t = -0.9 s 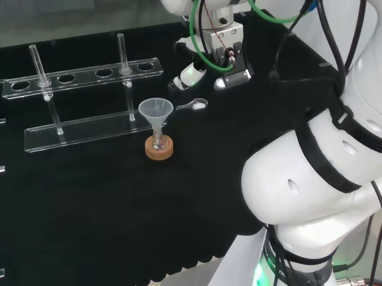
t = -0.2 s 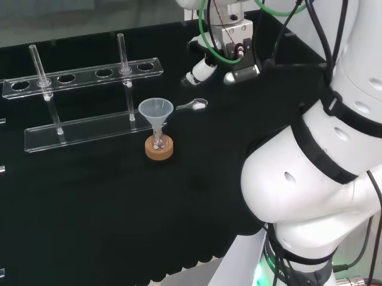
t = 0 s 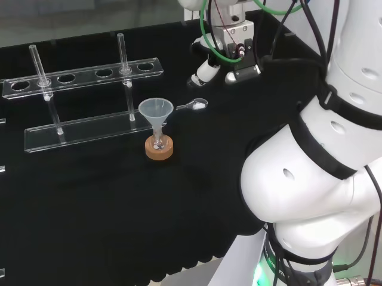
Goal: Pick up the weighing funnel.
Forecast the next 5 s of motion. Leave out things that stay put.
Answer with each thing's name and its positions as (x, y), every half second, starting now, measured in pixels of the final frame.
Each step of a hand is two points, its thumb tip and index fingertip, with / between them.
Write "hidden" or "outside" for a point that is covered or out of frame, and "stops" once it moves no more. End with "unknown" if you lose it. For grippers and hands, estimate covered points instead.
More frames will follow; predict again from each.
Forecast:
white and black robot hand: (190, 85)/(229, 83) (193, 88)/(228, 85) (194, 94)/(225, 90) (192, 105)/(220, 98) (193, 109)/(218, 102) (193, 111)/(217, 105) (196, 111)/(218, 105) (196, 112)/(217, 107) stops

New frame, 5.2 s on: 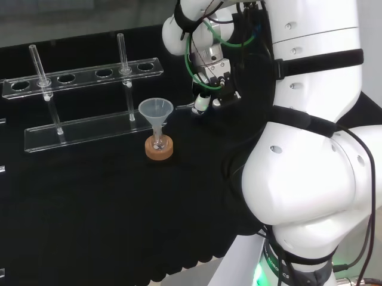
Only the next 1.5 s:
clear glass weighing funnel with white powder: (193, 105) (193, 106) (193, 106) (194, 95)
white and black robot hand: (196, 114)/(214, 108) (196, 114)/(213, 108) (196, 114)/(211, 109) (197, 104)/(211, 99)

